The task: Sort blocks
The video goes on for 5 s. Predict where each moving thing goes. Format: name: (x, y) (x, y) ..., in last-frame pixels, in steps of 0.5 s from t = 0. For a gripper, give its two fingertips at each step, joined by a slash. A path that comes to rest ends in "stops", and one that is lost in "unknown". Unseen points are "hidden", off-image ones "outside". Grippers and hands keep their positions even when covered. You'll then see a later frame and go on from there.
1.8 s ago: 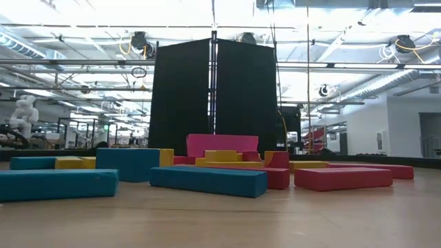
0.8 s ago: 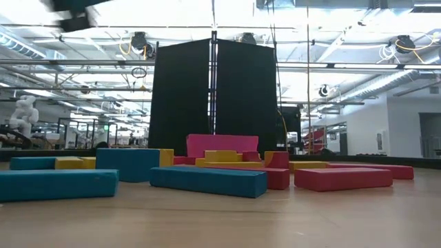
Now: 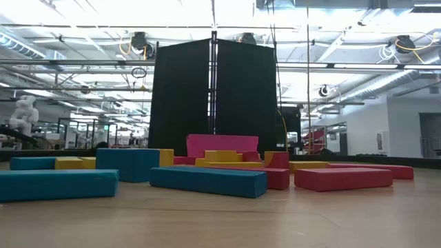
long blue block: (208, 181) (208, 181) (208, 181) (208, 181) (197, 182) (200, 181) (210, 178) (191, 26) hidden hidden hidden
long red block: (236, 176) (236, 176) (236, 176) (236, 176) (274, 177) (276, 177) (283, 177) (297, 176) stops
long red block: (343, 178) (343, 178) (343, 178) (343, 178) (345, 178) (345, 178) (346, 178) (372, 178) stops
robot's left gripper: outside outside outside outside outside outside outside (97, 17)/outside outside outside outside
robot's right gripper: outside outside (179, 84)/(189, 117) (174, 158)/(195, 178) (193, 211)/(212, 210) (214, 240)/(224, 227) (214, 199)/(221, 196) (181, 29)/(189, 37) outside outside outside

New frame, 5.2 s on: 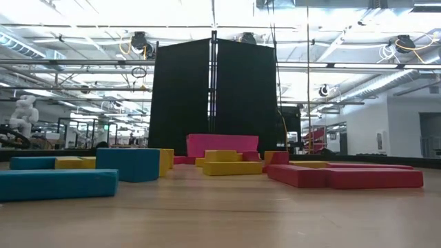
robot's right gripper: outside outside outside outside outside outside outside outside outside outside outside/(218, 2)

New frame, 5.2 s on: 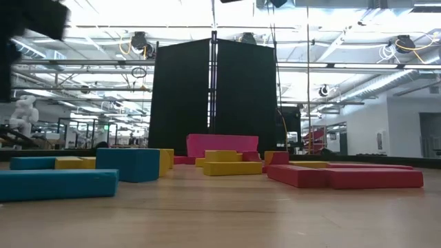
long blue block: (36, 164) (36, 164) (26, 164) (14, 164) (1, 163) hidden hidden hidden hidden hidden (17, 165)
robot's left gripper: (6, 104)/(7, 93) (63, 136)/(73, 142) (55, 157)/(63, 162) (28, 162)/(31, 168) (11, 145)/outside outside outside outside outside outside (37, 150)/(37, 150)
robot's right gripper: outside/(221, 8) (223, 4)/(236, 28) (227, 10)/(239, 32) (228, 13)/(240, 34) (232, 17)/(243, 37) (231, 17)/(243, 37) (231, 16)/(243, 37) (230, 16)/(243, 36) (234, 17)/(245, 38) (238, 17)/(247, 40) (245, 24)/(252, 44)

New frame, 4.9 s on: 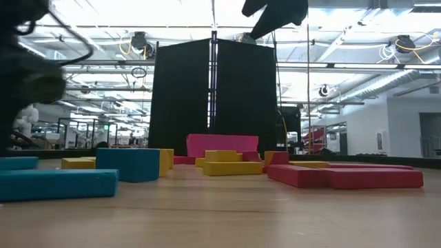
long blue block: (14, 165) (28, 164) (28, 164) (28, 164) (34, 164) (45, 163) (37, 163) (18, 164) (7, 164) stops
robot's left gripper: (3, 157)/(3, 157) (85, 121)/(85, 121) (49, 138)/(30, 136) (32, 143)/outside (52, 154)/(24, 158) (66, 149)/(37, 153) (63, 159)/(32, 164) (57, 168)/(34, 173) (65, 134)/(66, 136) (19, 137)/(25, 139) outside/(2, 140)

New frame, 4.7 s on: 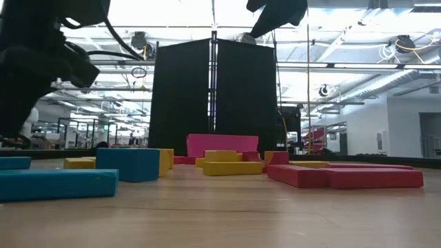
long blue block: (7, 164) (7, 164) (8, 164) (65, 129) hidden hidden hidden hidden hidden hidden hidden
robot's left gripper: (5, 136)/(11, 139) (1, 141)/(15, 147) outside (59, 152)/(66, 153) (69, 48)/(71, 41) outside outside outside (120, 103)/(140, 99) (123, 140)/(142, 143) (119, 159)/(141, 163)
robot's right gripper: (249, 20)/(253, 43) (251, 19)/(253, 42) (254, 21)/(255, 44) (258, 29)/(260, 48) (261, 31)/(262, 50) (261, 31)/(263, 50) (263, 30)/(264, 50) outside/(261, 23) outside outside/(288, 3) outside

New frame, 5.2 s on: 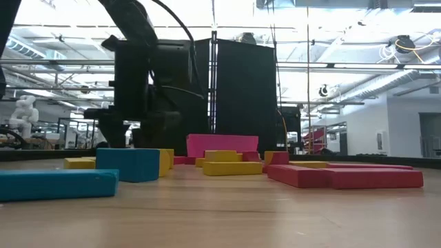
robot's left gripper: (118, 165)/(138, 169) (129, 157)/(136, 159) (160, 68)/(166, 62) outside outside outside outside outside (113, 52)/(116, 30) (101, 102)/(95, 84) (89, 110)/(80, 87)

